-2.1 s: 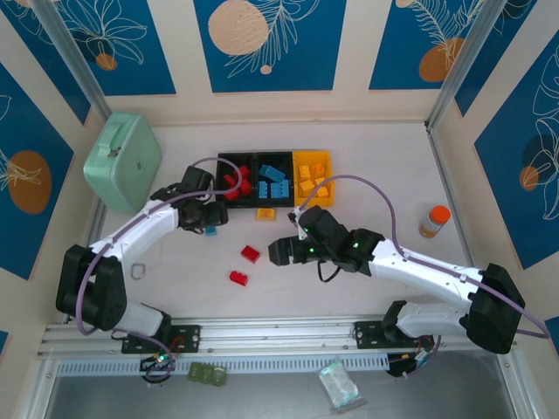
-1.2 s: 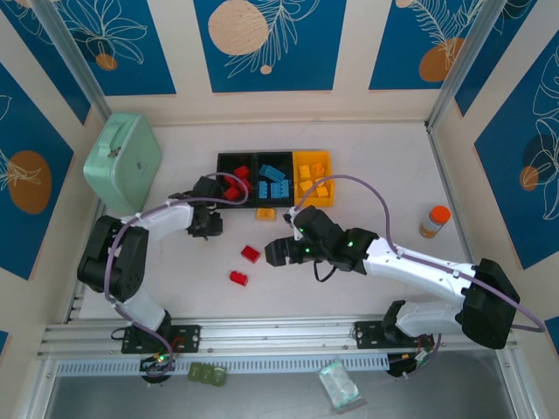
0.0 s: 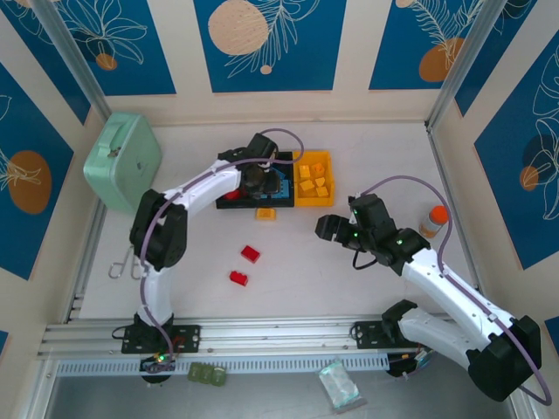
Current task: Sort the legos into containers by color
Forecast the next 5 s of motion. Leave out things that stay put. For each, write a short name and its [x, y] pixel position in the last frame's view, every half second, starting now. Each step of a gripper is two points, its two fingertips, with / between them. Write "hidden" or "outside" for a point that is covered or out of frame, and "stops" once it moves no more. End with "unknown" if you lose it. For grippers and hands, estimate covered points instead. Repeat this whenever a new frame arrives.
yellow lego brick: [266, 214] [266, 214] [266, 214] [266, 214] [266, 214] hidden hidden hidden hidden hidden [307, 175]
robot's left gripper: [268, 190]/[275, 190] [275, 169]/[283, 169] [272, 168]/[286, 167] [257, 180]/[274, 180] [218, 229]/[238, 228] [199, 255]/[220, 250] [198, 256]/[220, 251] [198, 258]/[220, 252] [207, 254]/[228, 249] [235, 241]/[254, 237] [248, 230]/[268, 227]
robot's right gripper: [321, 227]/[344, 233] [322, 230]/[345, 237] [323, 231]/[345, 238] [315, 237]/[337, 243] [283, 233]/[312, 235] [259, 219]/[288, 220] [258, 215]/[283, 216] [261, 218]/[279, 218] [273, 221]/[292, 220] [305, 202]/[324, 206] [307, 167]/[324, 175]

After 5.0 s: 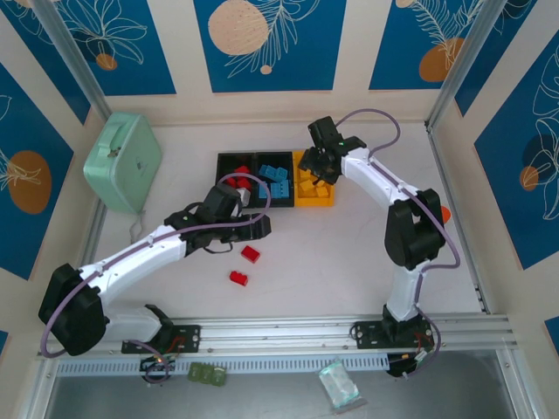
robot's left gripper: [248, 230]/[268, 227] [246, 234]/[266, 231] [245, 236]/[265, 233] [237, 240]/[257, 238] [233, 242]/[254, 246] [234, 245]/[257, 255] [242, 249]/[258, 256] [245, 247]/[257, 252] [238, 214]/[251, 218] [229, 179]/[242, 181] [229, 165]/[243, 167]
robot's right gripper: [307, 167]/[324, 175] [303, 168]/[318, 178] [300, 167]/[319, 180] [300, 170]/[320, 183] [299, 220]/[319, 227] [309, 257]/[327, 263] [311, 261]/[329, 268] [311, 260]/[329, 267] [303, 261]/[321, 267] [288, 260]/[306, 265] [289, 259]/[307, 264]

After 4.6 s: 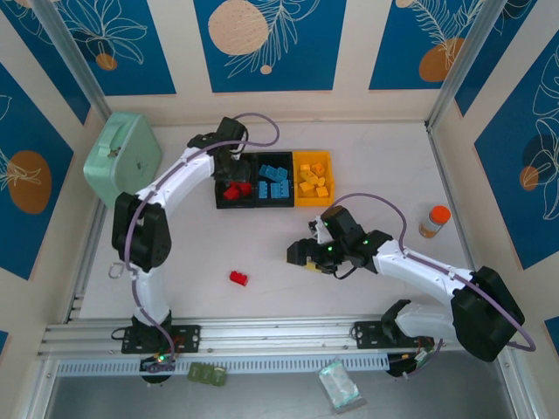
robot's left gripper: [228, 175]/[241, 177] [229, 164]/[242, 166] [226, 161]/[242, 164] [224, 165]/[241, 169] [222, 197]/[241, 202] [214, 246]/[238, 250] [223, 271]/[250, 277] [226, 277]/[247, 283] [233, 271]/[247, 275] [232, 224]/[247, 226] [229, 185]/[243, 186]
robot's right gripper: [288, 260]/[306, 265] [289, 258]/[307, 263] [290, 258]/[308, 263] [291, 258]/[309, 263] [298, 259]/[316, 262] [300, 265]/[318, 266] [300, 280]/[318, 279] [299, 280]/[317, 279] [299, 280]/[317, 280] [291, 272]/[308, 272] [286, 266]/[304, 266]

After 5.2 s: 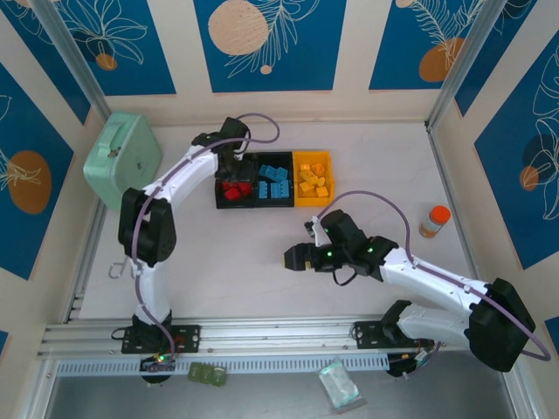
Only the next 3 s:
robot's left gripper: [232, 178]/[246, 179] [230, 176]/[248, 176] [225, 178]/[246, 178] [207, 200]/[237, 199] [177, 210]/[209, 208] [148, 213]/[180, 208] [163, 203]/[193, 204]
robot's right gripper: [285, 262]/[303, 262] [282, 242]/[301, 243] [282, 241]/[301, 243] [293, 225]/[320, 227] [329, 201]/[361, 205] [371, 212]/[402, 219] [361, 202]/[391, 205]

